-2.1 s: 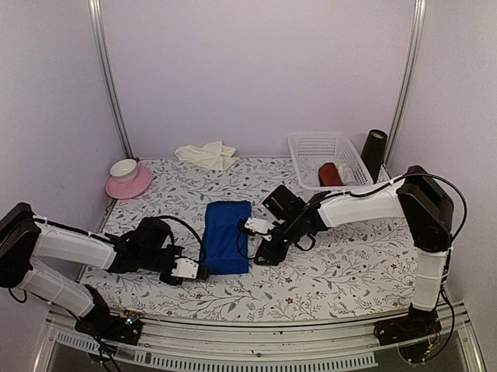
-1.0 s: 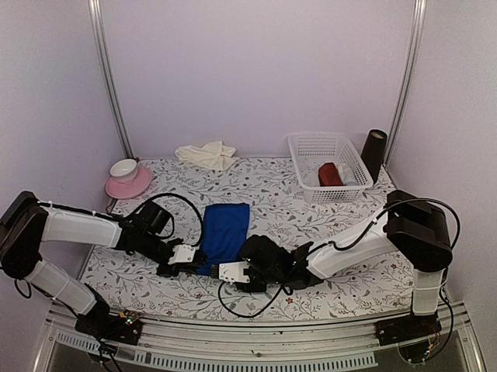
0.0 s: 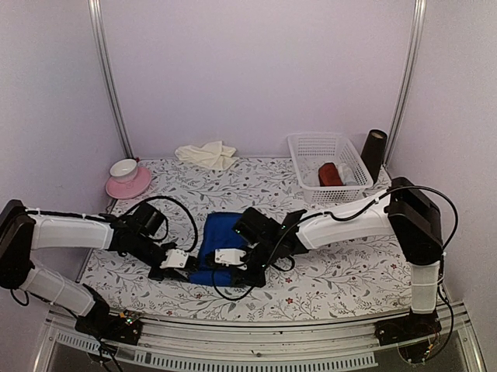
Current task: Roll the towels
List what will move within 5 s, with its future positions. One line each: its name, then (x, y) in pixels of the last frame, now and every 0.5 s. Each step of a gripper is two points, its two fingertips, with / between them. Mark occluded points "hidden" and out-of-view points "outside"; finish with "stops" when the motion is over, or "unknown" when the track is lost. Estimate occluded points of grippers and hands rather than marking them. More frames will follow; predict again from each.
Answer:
robot's left gripper: (191, 272)/(188, 281) (191, 264)/(187, 279) (194, 271)/(191, 284) (198, 271)/(195, 286) (201, 276)/(196, 291) (202, 273)/(198, 286) (201, 269)/(199, 278) (201, 272)/(201, 273) (202, 275)/(201, 275) stops
robot's right gripper: (232, 285)/(232, 282) (235, 280)/(236, 279) (235, 275)/(236, 274) (236, 274)/(236, 274) (236, 275)/(236, 274) (236, 275)/(237, 274) (236, 275)/(237, 274) (236, 274)/(238, 268) (244, 267)/(246, 247) (234, 286)/(233, 264) (237, 288)/(236, 266)

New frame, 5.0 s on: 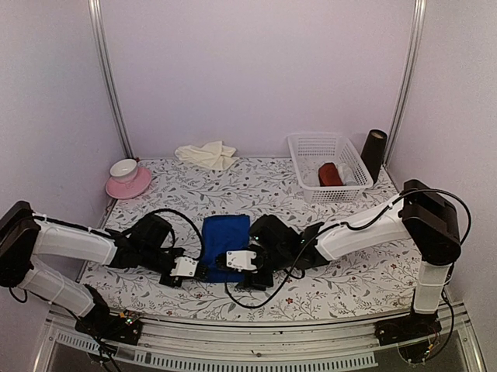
blue towel: (225, 249) (225, 249) (225, 249) (225, 249) (222, 254) stops
robot's left gripper: (201, 277)/(201, 278) (201, 277)/(201, 278) (201, 277)/(201, 278) (201, 276)/(201, 277) (199, 265)/(195, 282) (198, 264)/(192, 286) (199, 271)/(194, 286) (199, 280)/(199, 280) (202, 276)/(202, 277) stops
robot's right gripper: (237, 288)/(236, 266) (235, 292)/(232, 267) (237, 294)/(236, 271) (235, 280)/(235, 271) (232, 285)/(232, 283) (229, 281)/(229, 279) (232, 285)/(232, 283) (233, 282)/(234, 279) (236, 282)/(239, 272) (246, 275)/(248, 255) (235, 303)/(232, 281)

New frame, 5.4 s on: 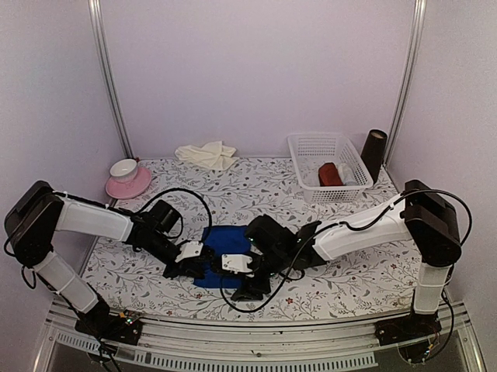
robot's left gripper: (203, 276)/(203, 276) (201, 268)/(200, 276) (196, 240)/(194, 264) (194, 253)/(190, 279) (203, 258)/(199, 283) (206, 269)/(202, 286) (207, 271)/(206, 273) (203, 270)/(203, 272) (204, 274)/(203, 275) (203, 274)/(203, 275) (202, 264)/(200, 273)
robot's right gripper: (233, 298)/(231, 275) (232, 292)/(233, 273) (231, 283)/(232, 275) (235, 280)/(235, 275) (234, 278)/(235, 274) (233, 278)/(234, 274) (234, 278)/(234, 273) (243, 270)/(245, 254) (236, 297)/(234, 275) (235, 293)/(234, 272) (233, 287)/(234, 267)

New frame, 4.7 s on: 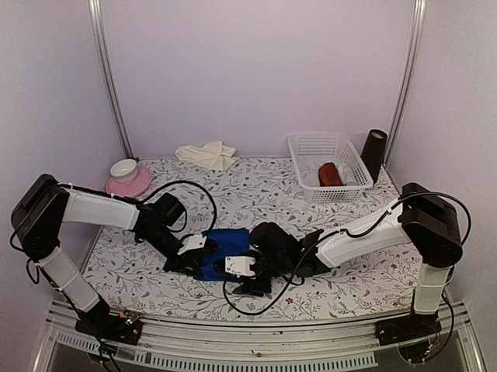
robot's left gripper: (203, 271)/(202, 275) (202, 257)/(200, 270) (196, 239)/(196, 266) (194, 248)/(192, 278) (201, 252)/(198, 279) (201, 249)/(199, 278) (203, 257)/(198, 286) (205, 261)/(200, 287) (206, 258)/(203, 279) (205, 264)/(205, 268) (206, 269)/(205, 272)
robot's right gripper: (234, 291)/(234, 270) (233, 281)/(235, 266) (233, 276)/(234, 265) (231, 272)/(233, 263) (232, 272)/(234, 264) (232, 272)/(234, 264) (232, 273)/(234, 264) (232, 273)/(234, 264) (232, 273)/(234, 264) (233, 274)/(235, 261) (242, 282)/(243, 259)

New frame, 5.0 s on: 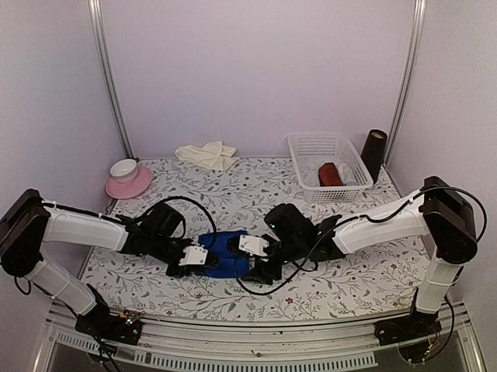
robot's left gripper: (206, 269)/(205, 272) (206, 266)/(205, 270) (206, 266)/(204, 270) (205, 263)/(202, 271) (202, 248)/(198, 266) (197, 245)/(193, 270) (201, 261)/(199, 267) (202, 264)/(202, 264) stops
robot's right gripper: (242, 280)/(244, 258) (235, 293)/(234, 267) (233, 286)/(233, 261) (231, 273)/(234, 255) (229, 265)/(230, 261) (225, 274)/(225, 269) (226, 273)/(227, 269) (228, 269)/(233, 258) (235, 265)/(241, 248) (231, 274)/(232, 251) (231, 283)/(231, 262)

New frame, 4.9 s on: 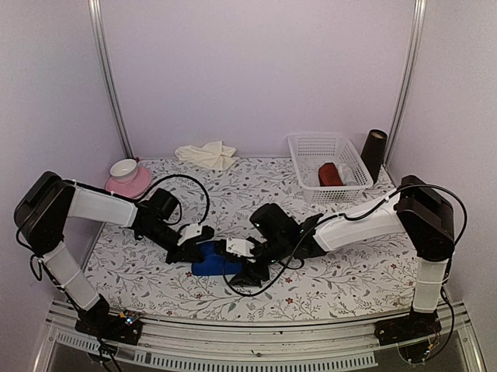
blue towel: (220, 258) (218, 257) (218, 255) (218, 254) (218, 253) (219, 253) (224, 251) (230, 247) (236, 245) stops
robot's left gripper: (203, 261)/(203, 261) (201, 254)/(201, 259) (195, 233)/(197, 250) (198, 229)/(197, 254) (206, 247)/(204, 264) (207, 253)/(205, 268) (207, 248)/(207, 262) (220, 248)/(222, 255) (227, 246)/(230, 255) (231, 249)/(235, 259) (231, 248)/(234, 254)
robot's right gripper: (231, 283)/(231, 262) (228, 272)/(230, 255) (227, 264)/(230, 254) (228, 262)/(231, 251) (228, 260)/(232, 250) (228, 260)/(232, 250) (237, 258)/(246, 242) (252, 257)/(266, 248) (241, 257)/(254, 259) (236, 247)/(249, 253) (234, 243)/(246, 250)

